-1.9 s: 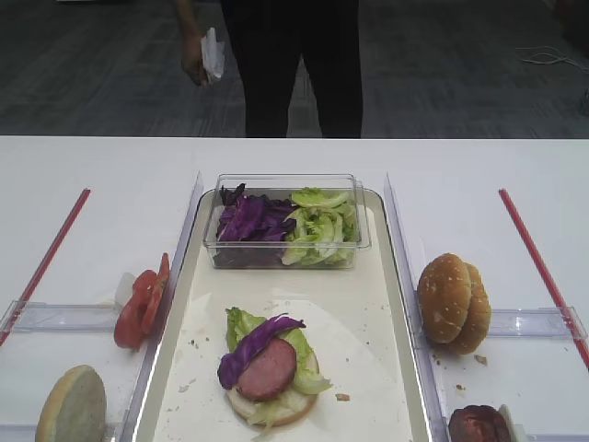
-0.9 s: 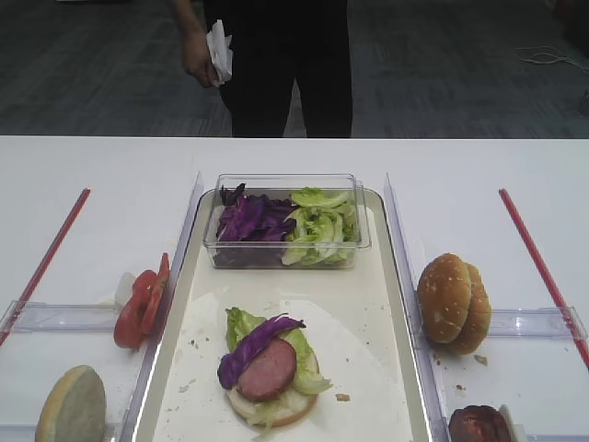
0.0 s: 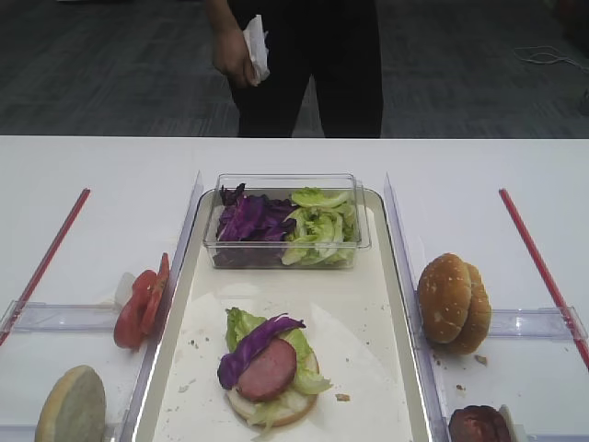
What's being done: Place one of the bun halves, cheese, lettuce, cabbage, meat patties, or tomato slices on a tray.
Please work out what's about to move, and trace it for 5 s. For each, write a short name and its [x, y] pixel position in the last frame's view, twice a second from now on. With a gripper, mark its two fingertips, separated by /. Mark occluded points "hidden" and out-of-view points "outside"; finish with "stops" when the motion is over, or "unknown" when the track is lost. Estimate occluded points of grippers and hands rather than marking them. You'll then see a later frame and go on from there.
robot's right gripper: outside outside [587, 183]/outside [566, 177]/outside [550, 176]/outside [536, 179]/outside [471, 199]/[542, 215] [423, 231]/[491, 243] [399, 251]/[464, 264] [387, 260]/[450, 275] [381, 254]/[443, 271]

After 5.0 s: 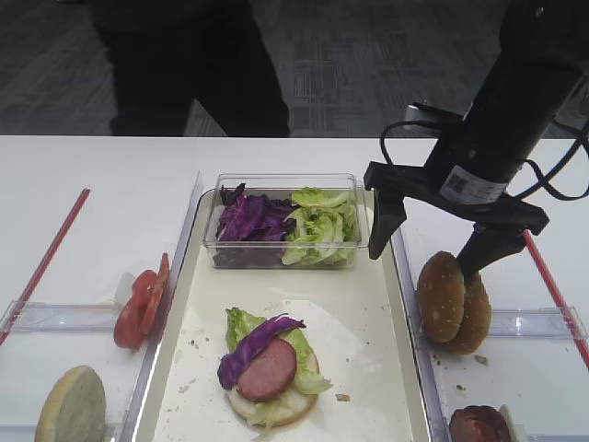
sesame bun top: [441, 297] [439, 296] [440, 296] [438, 297] [437, 298] [435, 297] [432, 289] [421, 276] [397, 261] [362, 261] [331, 266]
robot's right gripper: [381, 254]/[444, 271] [370, 266]/[431, 279] [372, 280]/[429, 291] [397, 287]/[429, 291] [412, 290]/[427, 292] [414, 292]/[427, 293] [410, 279]/[424, 281] [397, 260]/[410, 261] [375, 248]/[388, 251] [342, 246]/[354, 250] [298, 241]/[309, 248]

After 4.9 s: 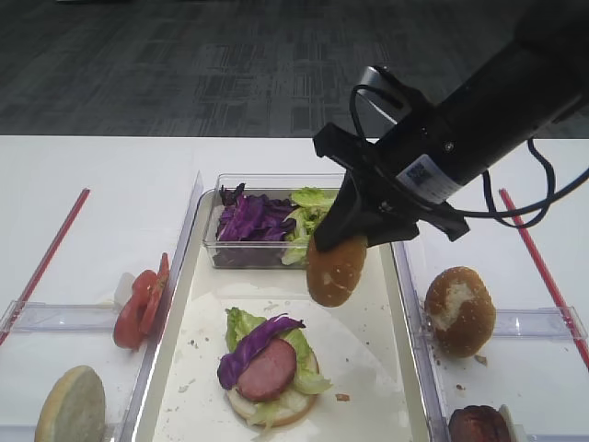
sesame bun top: [336, 262] [317, 276] [298, 289] [275, 328] [264, 344] [260, 346] [257, 347] [257, 356] [262, 357] [266, 358] [269, 358]
robot's right gripper: [315, 240]/[326, 247] [277, 265]/[285, 274] [287, 268]/[294, 277] [269, 314]/[277, 322] [253, 319]/[261, 328] [254, 327]/[262, 336] [251, 323]/[258, 331] [247, 329]/[258, 343] [247, 326]/[265, 348] [261, 328]/[280, 349] [263, 330]/[282, 351]

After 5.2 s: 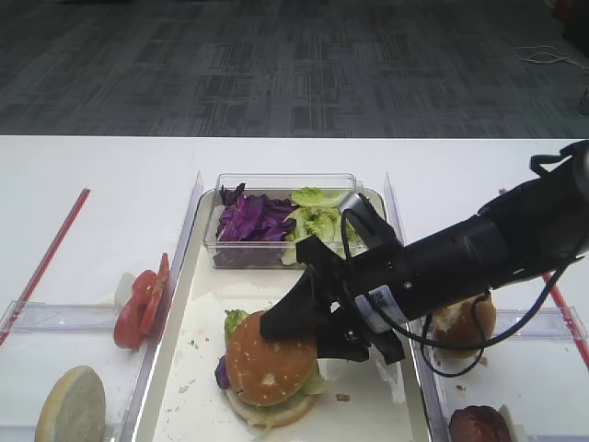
robot's right gripper: [266, 329]/[286, 348] [280, 324]/[302, 340] [288, 317]/[312, 331] [300, 299]/[326, 310] [336, 271]/[367, 278] [397, 225]/[431, 226] [402, 220]/[436, 220] [444, 206]/[478, 206] [515, 179]/[550, 182] [524, 175]/[560, 178] [572, 209]/outside

